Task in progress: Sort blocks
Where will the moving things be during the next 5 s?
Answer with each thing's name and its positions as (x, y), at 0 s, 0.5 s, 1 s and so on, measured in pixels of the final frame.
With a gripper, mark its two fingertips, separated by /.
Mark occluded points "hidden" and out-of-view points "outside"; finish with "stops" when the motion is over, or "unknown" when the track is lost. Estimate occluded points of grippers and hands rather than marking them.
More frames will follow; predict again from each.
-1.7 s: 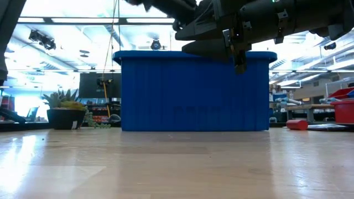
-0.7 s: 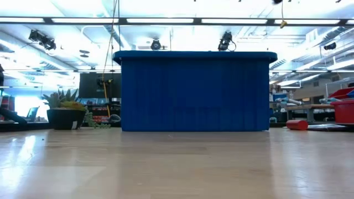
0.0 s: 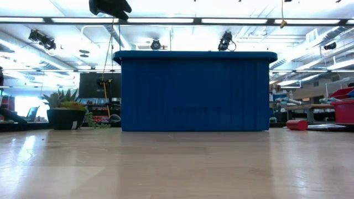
red block: (297, 125) (297, 125) (297, 125) (297, 125) (297, 125) (297, 125) (297, 125) (297, 125) (295, 125) (294, 107) (286, 64)
left gripper: (132, 11)/(128, 19) (134, 7)/(131, 16) (137, 3)/(133, 13) (138, 2)/(135, 11) (137, 4)/(135, 10) (137, 7)/(135, 10) (137, 7)/(135, 10) (137, 7)/(135, 10) (141, 2)/(138, 11) stops
right gripper: outside outside outside (268, 22)/(274, 27) (281, 58)/(290, 61) (295, 93)/(306, 94) (294, 110)/(304, 110) (294, 124)/(306, 122) (294, 129)/(304, 125) (292, 110)/(303, 108) (278, 69)/(289, 67)

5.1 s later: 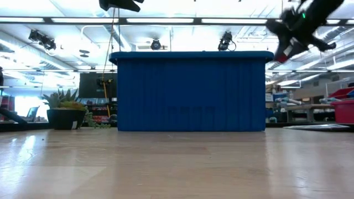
red block: (284, 55) (227, 29) (216, 49) hidden hidden hidden hidden hidden hidden hidden hidden
right gripper: (275, 60)/(285, 58) (223, 28)/(231, 34) (215, 51)/(222, 53) (211, 46)/(220, 51) (214, 30)/(222, 37) (213, 20)/(220, 28) (212, 19)/(217, 25) (211, 34)/(217, 39) (211, 59)/(219, 62) (210, 71)/(218, 74) (209, 76)/(216, 78)

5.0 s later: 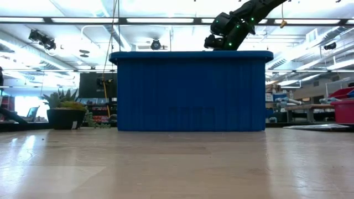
gray slotted divider: hidden (204, 86) (203, 84) (203, 83) (203, 83) (203, 83) (203, 74) (203, 58) (206, 48) (225, 58) (243, 67)
left gripper: outside outside outside outside (190, 9)/(184, 17) (203, 42)/(195, 50) (209, 61)/(200, 68) (207, 62)/(199, 69) (202, 60)/(194, 66) (183, 42)/(177, 48) (164, 25)/(159, 31)
right gripper: (209, 76)/(216, 78) (213, 67)/(219, 70) (213, 66)/(218, 68) (212, 65)/(218, 67) (212, 65)/(218, 67) (212, 65)/(218, 67) (213, 55)/(219, 57) (215, 38)/(221, 39) (219, 27)/(225, 28) (233, 40)/(239, 41) (247, 54)/(253, 55)

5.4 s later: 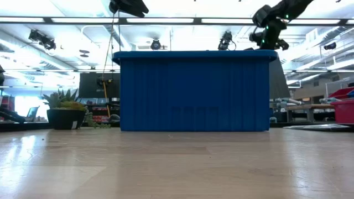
blue plastic bin: (195, 90) (195, 90) (195, 90) (195, 90) (195, 90) (195, 90) (195, 90) (195, 90) (197, 90) (200, 90) (207, 88)
gray slotted divider: (258, 75) (262, 94) (267, 106) hidden hidden hidden hidden hidden hidden hidden hidden
gray slotted divider: hidden hidden hidden hidden hidden hidden hidden hidden hidden (206, 75) (215, 57)
left gripper: (148, 12)/(144, 17) (149, 11)/(145, 16) (151, 10)/(147, 15) (151, 9)/(147, 15) (151, 10)/(147, 15) (149, 13)/(145, 19) (148, 15)/(143, 21) (148, 16)/(144, 22) (149, 17)/(145, 23) stops
right gripper: (259, 64)/(264, 65) (261, 83)/(267, 84) (259, 90)/(268, 91) (241, 70)/(251, 71) (214, 40)/(222, 42) (187, 40)/(193, 45) (183, 62)/(193, 65) (186, 72)/(196, 75) (190, 68)/(198, 69) (195, 60)/(201, 61) (198, 45)/(203, 46)

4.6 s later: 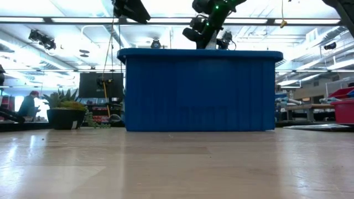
blue plastic bin: (200, 90) (209, 88) stops
gray slotted divider: (206, 75) (217, 53) (224, 39) (240, 35) (255, 50) (261, 74) (265, 100) hidden hidden hidden hidden
left gripper: (150, 18)/(147, 24) (150, 18)/(147, 24) (150, 18)/(147, 24) (150, 18)/(147, 24) (151, 18)/(147, 24) (151, 18)/(147, 24) (151, 18)/(147, 24) (147, 11)/(143, 17) (142, 3)/(139, 10) (139, 4)/(137, 8) (138, 2)/(137, 8)
right gripper: (196, 58)/(201, 59) (199, 41)/(203, 43) (211, 20)/(215, 20) (227, 16)/(232, 16) (235, 43)/(241, 44) (240, 69)/(245, 70) (246, 86)/(252, 87) (236, 69)/(243, 71) (223, 48)/(231, 51) (217, 38)/(223, 40) (214, 41)/(219, 44)

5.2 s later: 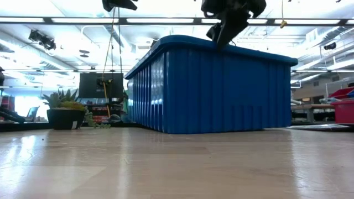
blue plastic bin: (209, 88) (213, 86) (219, 80) (217, 74) (220, 72) (218, 72) (214, 75) (215, 75) (219, 74) stops
left gripper: (138, 0)/(137, 9) (138, 0)/(137, 9) (137, 2)/(135, 12) (132, 9)/(130, 18) (123, 31)/(114, 37) (114, 35)/(104, 40) (111, 29)/(101, 32) (116, 27)/(108, 30) (122, 18)/(117, 21) (129, 8)/(127, 11) (129, 8)/(127, 12)
right gripper: (213, 45)/(218, 50) (220, 50)/(224, 56) (235, 40)/(241, 48) (269, 27)/(278, 34) (300, 15)/(309, 21) (307, 15)/(318, 20) (325, 15)/(336, 19) (327, 18)/(339, 23) (335, 14)/(346, 19) (341, 8)/(352, 13) outside

